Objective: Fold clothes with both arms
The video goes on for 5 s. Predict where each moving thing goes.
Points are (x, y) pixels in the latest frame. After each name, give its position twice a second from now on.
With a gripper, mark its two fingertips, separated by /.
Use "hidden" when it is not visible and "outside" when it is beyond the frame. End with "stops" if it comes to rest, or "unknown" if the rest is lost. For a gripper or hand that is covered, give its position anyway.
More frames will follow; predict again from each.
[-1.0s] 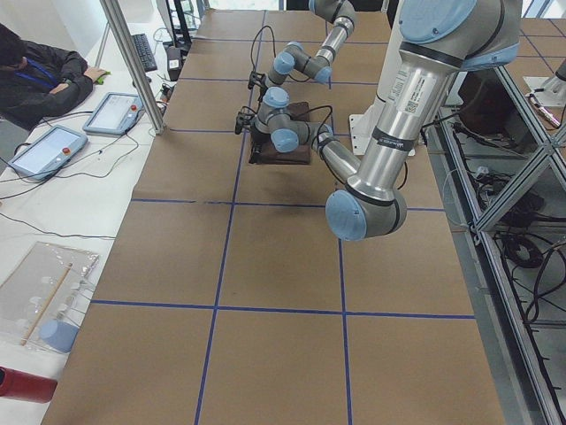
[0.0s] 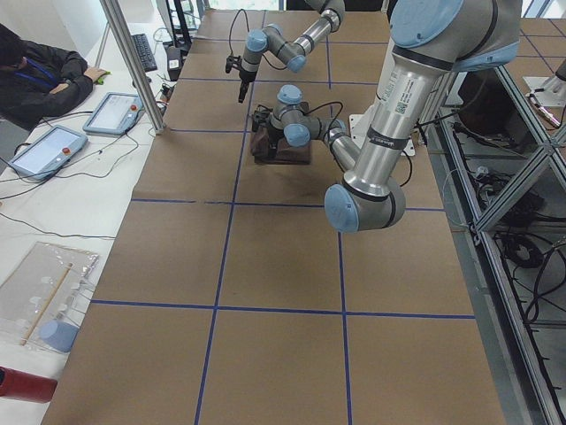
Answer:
robot's left gripper: (270, 158)/(271, 142) (269, 156)/(271, 141) (263, 159)/(263, 144) (250, 168)/(250, 153) (237, 161)/(241, 146) (235, 161)/(240, 146) (235, 161)/(240, 145) (235, 161)/(240, 145) (238, 166)/(245, 150) (240, 209)/(247, 189) (242, 278)/(249, 252)
robot's right gripper: (241, 102)/(244, 90) (242, 103)/(245, 90) (242, 103)/(245, 90) (243, 104)/(246, 92) (250, 110)/(253, 98) (262, 121)/(263, 108) (265, 122)/(265, 108) (254, 108)/(254, 95) (248, 75)/(247, 63) (264, 36)/(263, 27) (276, 15)/(275, 6)

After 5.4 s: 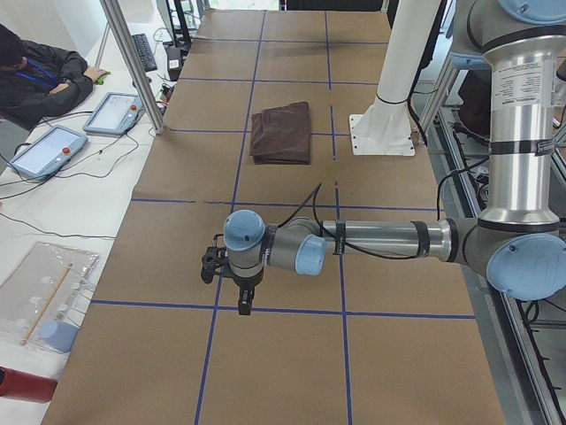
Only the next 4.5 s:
robot's left gripper: (248, 312)/(253, 282) (263, 338)/(266, 303) (266, 336)/(267, 300) (262, 325)/(265, 291) stops

